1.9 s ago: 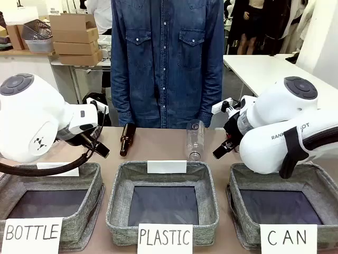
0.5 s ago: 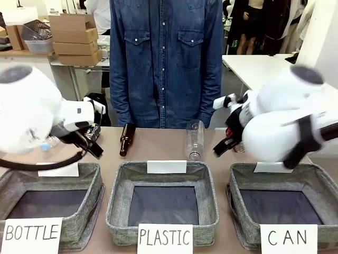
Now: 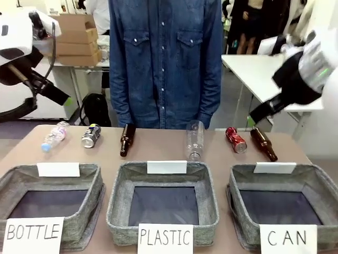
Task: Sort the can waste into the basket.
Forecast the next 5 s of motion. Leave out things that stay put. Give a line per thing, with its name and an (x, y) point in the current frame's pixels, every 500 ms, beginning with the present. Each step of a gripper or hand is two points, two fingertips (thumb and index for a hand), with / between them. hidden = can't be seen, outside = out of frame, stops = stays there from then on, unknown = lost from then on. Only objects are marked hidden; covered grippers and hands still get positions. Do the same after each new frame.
small plastic bottle with blue cap: (55, 136) (55, 136) (55, 136) (55, 136) (55, 136) (56, 133) (137, 66) (155, 35) (158, 108) (154, 201) (151, 200)
hand on the left: outside outside outside (126, 106)/(125, 115) (62, 124)/(44, 126) (69, 132)/(46, 134) (132, 52)/(146, 79) (150, 32)/(165, 47) (159, 104)/(161, 114) (159, 180)/(151, 191) (151, 131)/(146, 138)
robot's left gripper: (68, 104)/(45, 86) (73, 121)/(58, 108) (27, 91)/(39, 105) (2, 43)/(23, 76) stops
robot's right gripper: (275, 111)/(251, 121) (265, 124)/(245, 128) (302, 120)/(307, 95) (335, 93)/outside (333, 98)/outside (295, 99)/(294, 76) (278, 120)/(264, 113) (280, 118)/(267, 109) (251, 123)/(234, 121) (247, 129)/(229, 130) (241, 133)/(223, 134)

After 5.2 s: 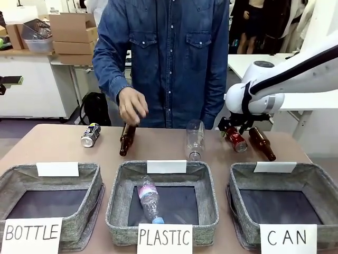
small plastic bottle with blue cap: (149, 200) (149, 201) (149, 201) (149, 201) (149, 201) (149, 201) (149, 201) (149, 201) (149, 201) (145, 200) (140, 199)
red soda can: (236, 140) (236, 140) (237, 139) (250, 125) (296, 130) (317, 151) (320, 177) (286, 209) (277, 219) stops
large clear plastic bottle: (195, 140) (195, 140) (195, 140) (195, 140) (195, 140) (196, 141) (190, 124) (164, 51) (163, 17) (164, 79) (166, 141)
hand on the left: (147, 112)/(145, 117) (135, 125)/(130, 132) outside outside outside outside outside outside outside outside outside
hand on the right: outside outside outside outside (184, 122)/(192, 129) (185, 126)/(196, 134) (183, 115)/(192, 126) (177, 47)/(155, 68) (181, 23)/(152, 33) (179, 64)/(164, 77) (177, 104)/(176, 120)
robot's right gripper: (240, 134)/(223, 135) (232, 138)/(228, 138) (235, 137)/(226, 137) (243, 126)/(233, 127) (290, 127)/(278, 127) (315, 173)/(319, 179) (318, 168)/(333, 180) (317, 165)/(334, 179) (315, 163)/(335, 178) (296, 142)/(314, 136) (289, 93)/(313, 62)

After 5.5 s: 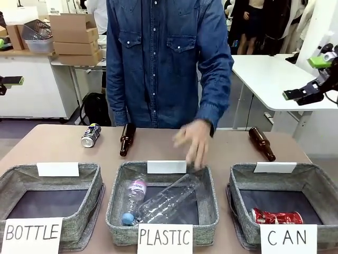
brown glass bottle: (127, 139) (127, 139) (127, 139) (127, 139) (127, 139) (127, 139) (136, 115) (153, 53) (147, 27) (99, 97) (36, 195)
hand on the left: outside outside outside outside outside (136, 120)/(132, 125) (143, 110)/(140, 120) (152, 46)/(162, 60) (141, 23)/(160, 33) (102, 87)/(109, 104) (52, 182)/(41, 200)
hand on the right: (174, 144)/(189, 163) (190, 132)/(194, 141) (191, 131)/(194, 137) (188, 131)/(191, 138) (188, 131)/(191, 138) outside outside outside outside outside (193, 131)/(196, 138)
robot's left gripper: (2, 45)/(22, 78) (2, 45)/(22, 78) (2, 45)/(22, 78) (2, 47)/(20, 79) (31, 88)/(17, 94) (34, 104)/(12, 101) (46, 112)/(27, 111) (52, 103)/(38, 106) outside outside outside

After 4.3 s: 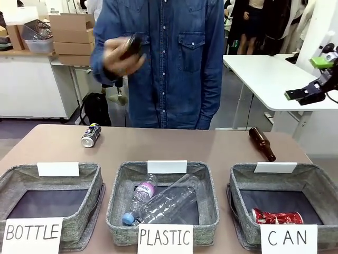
brown glass bottle: (130, 49) (52, 169) (36, 199) stops
brown glass bottle: (262, 143) (262, 143) (262, 143) (262, 143) (262, 143) (262, 143) (262, 143) (262, 143) (213, 109) (166, 38) (167, 24)
hand on the left: (127, 40)/(145, 56) (65, 158)/(57, 176) (53, 184)/(45, 201) (109, 117)/(109, 127) (133, 124)/(130, 129) (130, 126)/(128, 133) (131, 128)/(129, 135) (137, 128)/(133, 136) (137, 128)/(133, 136) (139, 118)/(137, 127) (151, 68)/(157, 85)
hand on the right: outside (194, 131)/(196, 138) (192, 131)/(195, 138) outside outside outside (201, 123)/(201, 128) (238, 135)/(253, 136) (210, 103)/(211, 113) (173, 43)/(155, 48) (174, 28)/(156, 33)
robot's left gripper: outside outside outside outside (35, 90)/(23, 99) (76, 115)/(58, 114) (90, 133)/(73, 128) (96, 135)/(79, 131) (103, 137)/(87, 134) (101, 139)/(90, 137) (94, 138)/(89, 137)

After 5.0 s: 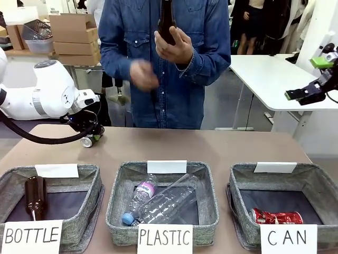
black Pepsi can: (92, 136) (72, 123) (26, 93) hidden hidden hidden hidden (123, 108) (182, 129) (222, 123) (287, 136)
brown glass bottle: (167, 24) (150, 30) (111, 42) (56, 189) (60, 201) stops
hand on the left: (151, 68)/(157, 85) (148, 29)/(157, 45) (125, 43)/(119, 66) (70, 184)/(43, 197) (83, 192)/(60, 202) (108, 155)/(95, 162) (127, 125)/(123, 131) (125, 129)/(122, 137) outside outside outside
hand on the right: (174, 28)/(156, 33) (181, 57)/(170, 65) (198, 128)/(201, 134) (197, 128)/(201, 132) (194, 128)/(198, 131) (190, 130)/(194, 135) (187, 132)/(190, 138) (187, 132)/(190, 138) outside outside outside
robot's left gripper: (94, 138)/(89, 137) (90, 134)/(83, 133) (33, 96)/(25, 98) outside outside outside outside (134, 112)/(134, 112) (176, 128)/(172, 126) (215, 126)/(208, 122) (291, 147)/(282, 140)
robot's right gripper: (289, 95)/(311, 63) (289, 95)/(311, 63) (289, 94)/(312, 63) (289, 94)/(312, 63) (289, 94)/(312, 63) (289, 95)/(311, 63) outside outside outside stops

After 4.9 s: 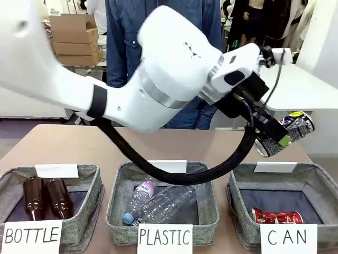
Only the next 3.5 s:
black Pepsi can: (285, 134) (295, 144) (276, 182) (269, 187) (262, 192) stops
red soda can: (277, 219) (277, 219) (277, 219) (280, 216) (282, 214) stops
robot's left gripper: (290, 143)/(281, 136) (301, 154)/(292, 147) (302, 154)/(287, 142) (304, 149)/(283, 134) (246, 114)/(229, 110) (133, 84)/(117, 93) (76, 74)/(64, 97) (51, 79)/(49, 109)
robot's right gripper: outside outside outside outside outside outside (281, 103)/(294, 68) (227, 110)/(222, 81)

